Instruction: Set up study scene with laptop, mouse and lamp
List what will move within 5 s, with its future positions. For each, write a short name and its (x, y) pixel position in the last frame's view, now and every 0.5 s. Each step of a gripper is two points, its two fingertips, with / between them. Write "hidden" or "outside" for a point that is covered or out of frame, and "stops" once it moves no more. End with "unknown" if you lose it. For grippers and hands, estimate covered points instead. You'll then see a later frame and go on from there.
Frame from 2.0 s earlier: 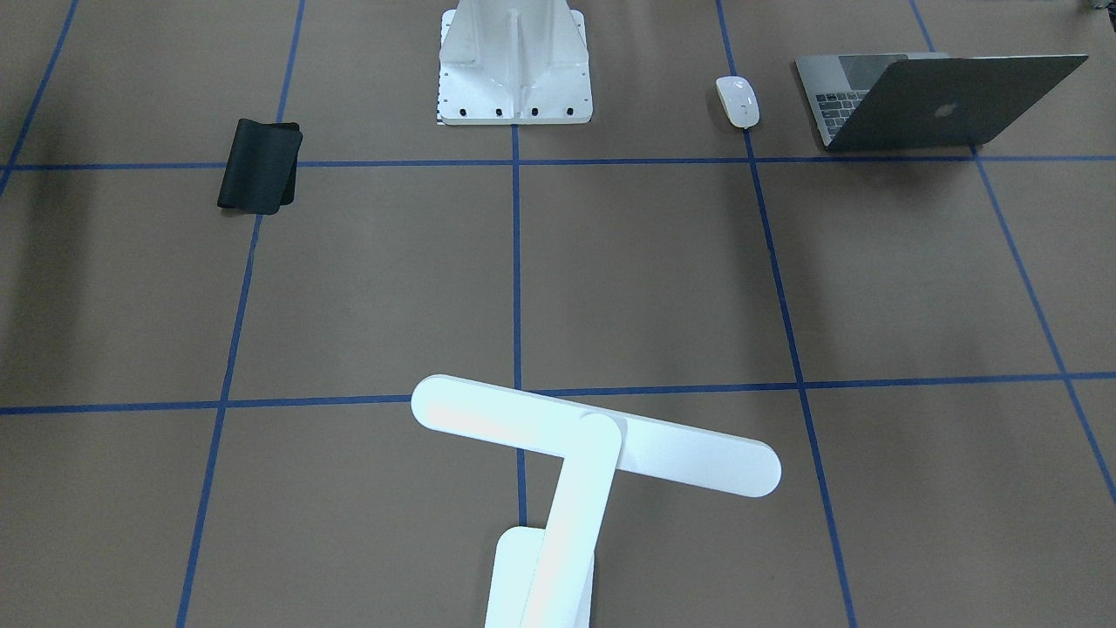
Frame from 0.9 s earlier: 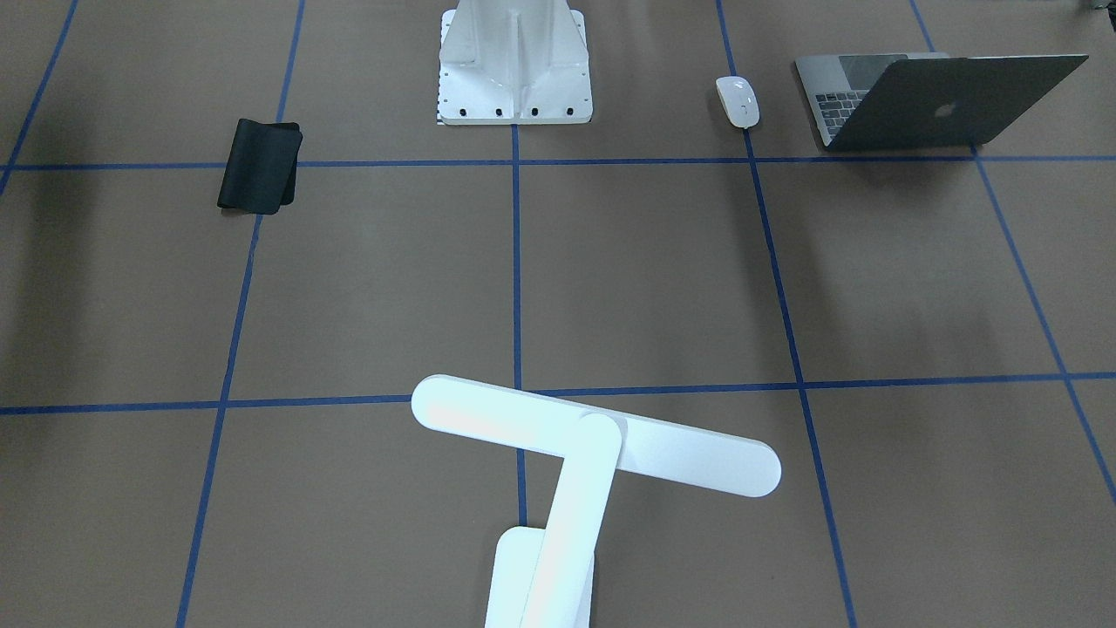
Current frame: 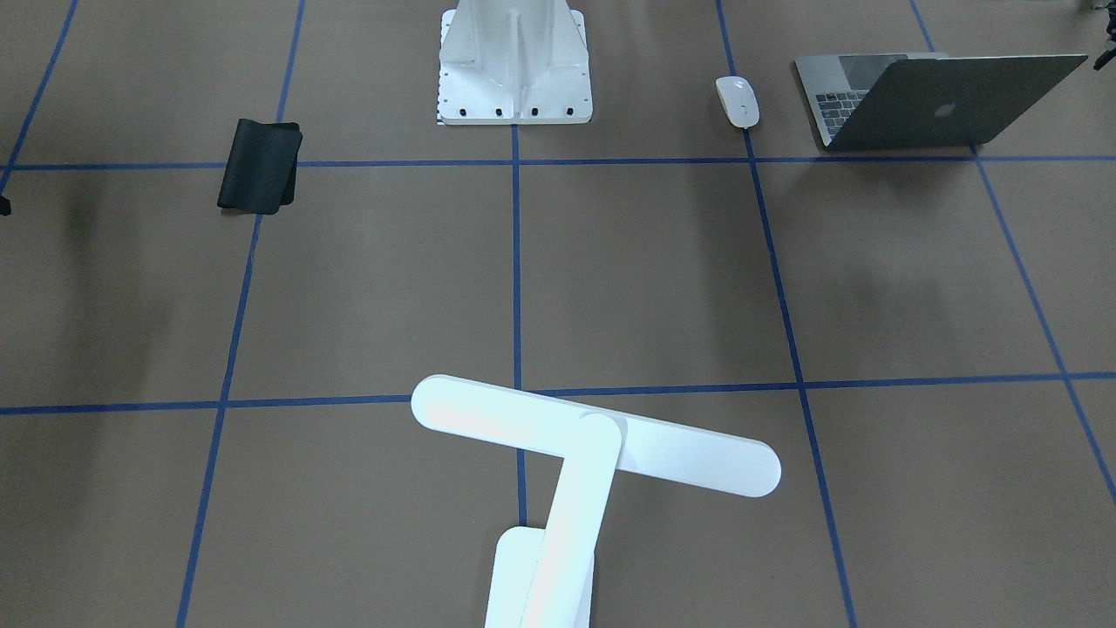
robot's left gripper: outside/(1099, 65) outside/(1064, 34) (1060, 84)/(1017, 37) (1026, 96)/(992, 43) (996, 102)/(970, 48) (972, 104)/(953, 50) (961, 104)/(951, 52) (960, 101)/(953, 55) (958, 93)/(954, 59) (954, 85)/(953, 76) (961, 83)/(961, 80)
robot's right gripper: (6, 211)/outside (12, 212)/outside (6, 216)/outside outside outside outside stops

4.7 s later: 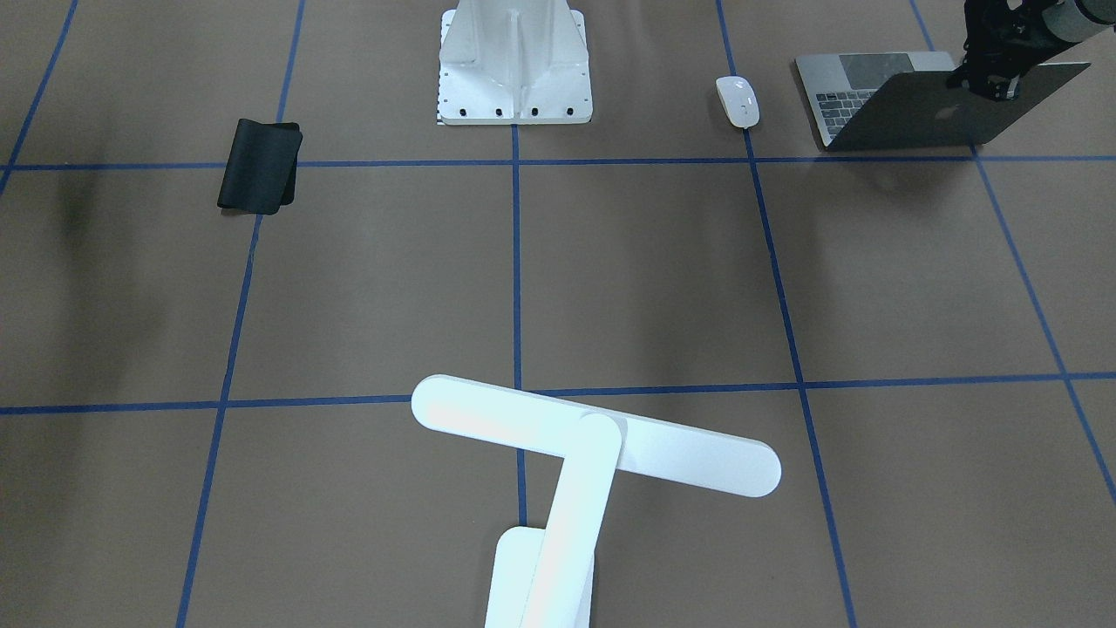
grey laptop: (929, 101) (928, 93) (939, 116) (948, 141) (894, 182) (841, 223) (795, 262) (756, 300) (733, 328) (731, 345) (722, 353)
robot's left gripper: (955, 84)/(954, 79) (967, 83)/(966, 80) (989, 83)/(988, 80) (1016, 111)/(1015, 108) (1005, 179)/(1003, 176) (895, 203)/(893, 200) (810, 228)/(808, 224) (756, 265)/(755, 261) (741, 327)/(740, 323) (718, 339)/(718, 335) (707, 344)/(707, 340)
robot's right gripper: outside outside outside (16, 242)/outside (56, 234)/outside (68, 220)/(1, 257) (64, 208)/outside (58, 203)/outside stops

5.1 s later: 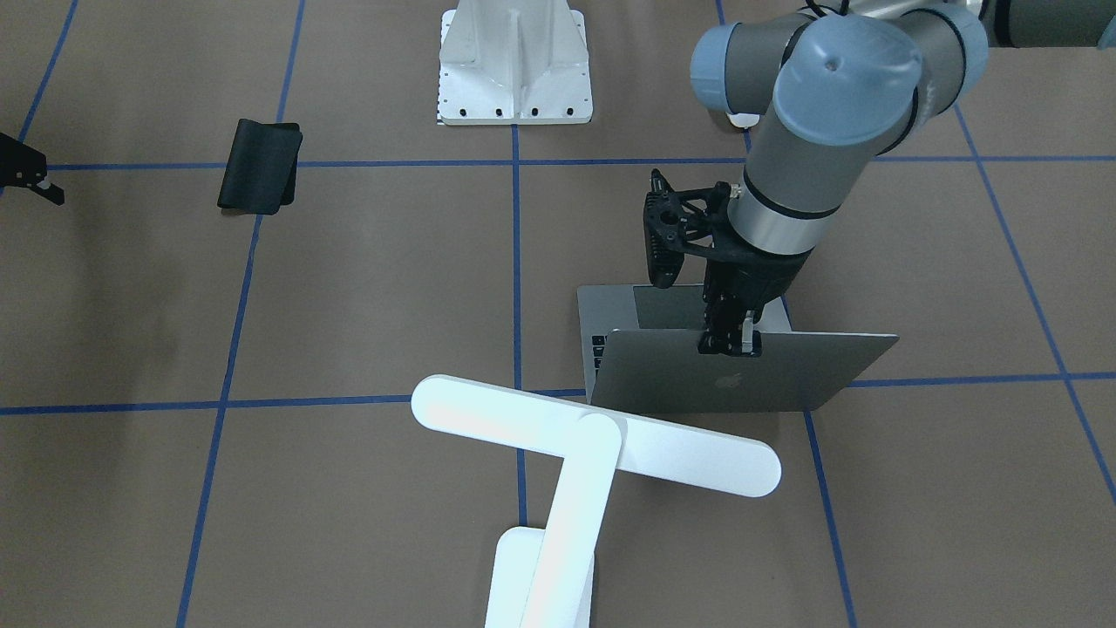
robot's left gripper: (708, 347)/(707, 344) (711, 366)/(710, 361) (712, 375)/(708, 354) (719, 378)/(691, 314) (778, 340)/(733, 280) (871, 270)/(808, 225) (931, 254)/(868, 220) (941, 250)/(878, 217) (946, 251)/(884, 219) stops
robot's right gripper: (59, 200)/outside (60, 202)/outside (60, 204)/outside (72, 205)/(8, 235) (169, 189)/(111, 212) (213, 172)/(157, 186) (237, 155)/(183, 166) (252, 149)/(200, 161) (253, 150)/(208, 161) (250, 153)/(211, 162) (252, 159)/(218, 166)

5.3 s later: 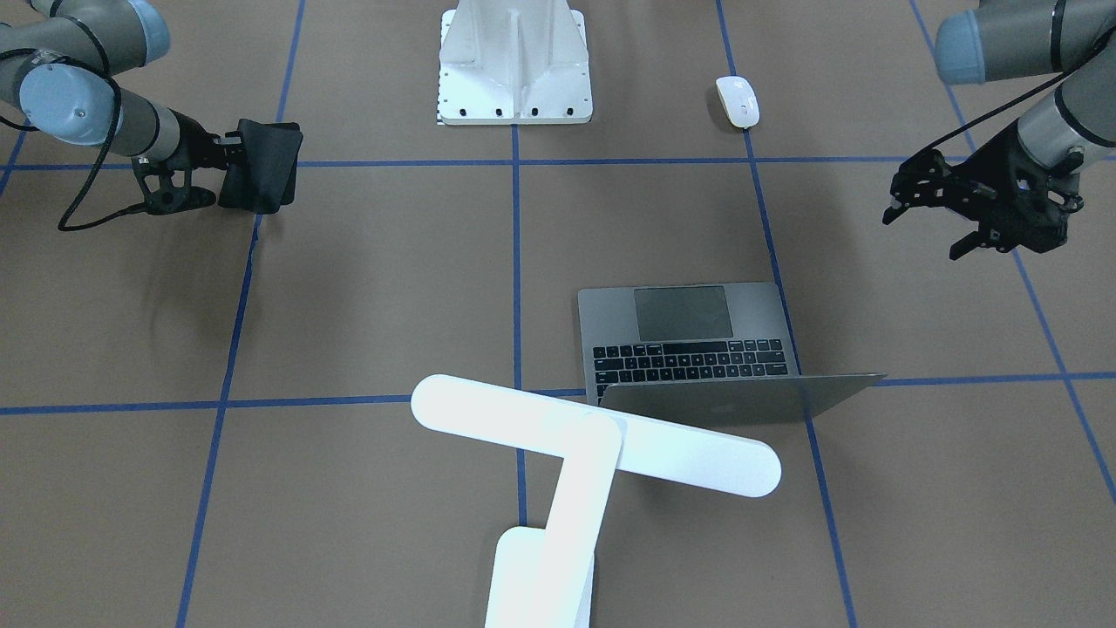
black mouse pad: (260, 166) (261, 167) (261, 169) (262, 188) (262, 210) (276, 235) (372, 276) (447, 308) (460, 315) (456, 330) (452, 344)
robot's left gripper: (949, 253)/(888, 220) (949, 253)/(888, 220) (950, 253)/(889, 220) (949, 253)/(888, 219) (968, 253)/(903, 224) (1002, 222)/(935, 214) (972, 196)/(913, 199) (903, 181)/(851, 186) (885, 174)/(834, 178) (880, 172)/(829, 176) (862, 167)/(811, 170)
robot's right gripper: (245, 162)/(225, 166) (239, 163)/(230, 165) (232, 170)/(229, 170) (229, 173)/(228, 173) (231, 187)/(229, 187) (276, 221)/(274, 221) (353, 247)/(351, 247) (439, 259)/(437, 259) (446, 248)/(443, 249) (436, 222)/(426, 224) (439, 200)/(378, 218)

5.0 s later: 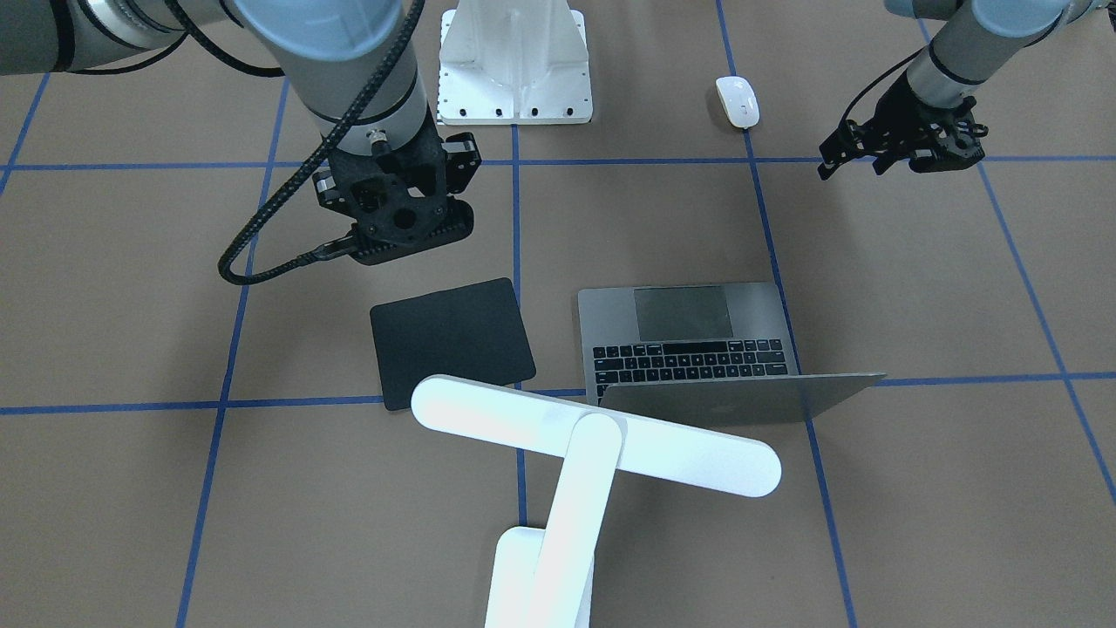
robot's left gripper: (864, 167)/(813, 170) (819, 141)/(769, 144) (796, 106)/(747, 110) (772, 87)/(724, 91) (759, 87)/(711, 90) (759, 91)/(712, 91) (757, 93)/(715, 93) (751, 95)/(714, 95) stops
robot's right gripper: (438, 200)/(379, 218) (433, 198)/(350, 228) (419, 197)/(343, 230) (389, 198)/(313, 229) (384, 198)/(308, 229) (387, 197)/(312, 228) stops

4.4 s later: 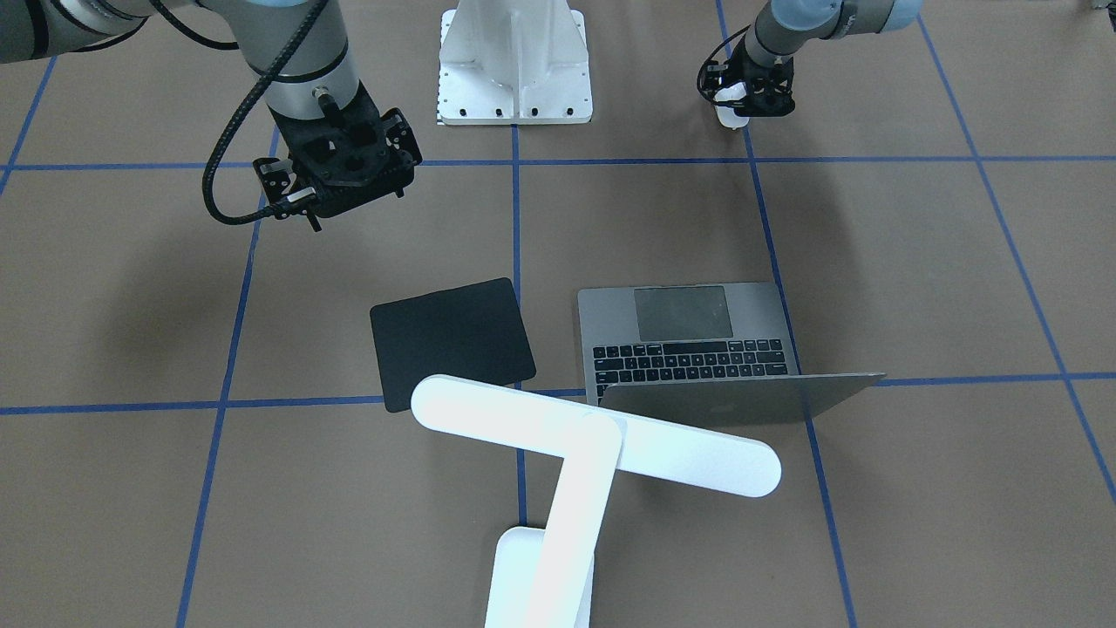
white computer mouse: (732, 103) (732, 104) (731, 105) (725, 120) (719, 139) (663, 184) (609, 230) (559, 275) (508, 321) (499, 338) (493, 352)
robot's left gripper: (745, 95)/(712, 95) (743, 94)/(712, 94) (743, 98)/(711, 98) (747, 114)/(714, 112) (719, 142)/(685, 137) (673, 180)/(635, 175) (621, 223)/(581, 219) (565, 267)/(522, 265) (527, 303)/(484, 303) (513, 333)/(470, 333) (515, 335)/(467, 334)
robot's right gripper: (395, 193)/(319, 225) (393, 194)/(318, 226) (392, 196)/(317, 228) (389, 198)/(314, 229) (378, 204)/(304, 236) (366, 205)/(290, 236) (358, 208)/(281, 239) (346, 211)/(267, 241) (328, 217)/(247, 246) (272, 228)/(187, 257) (253, 227)/(168, 257)

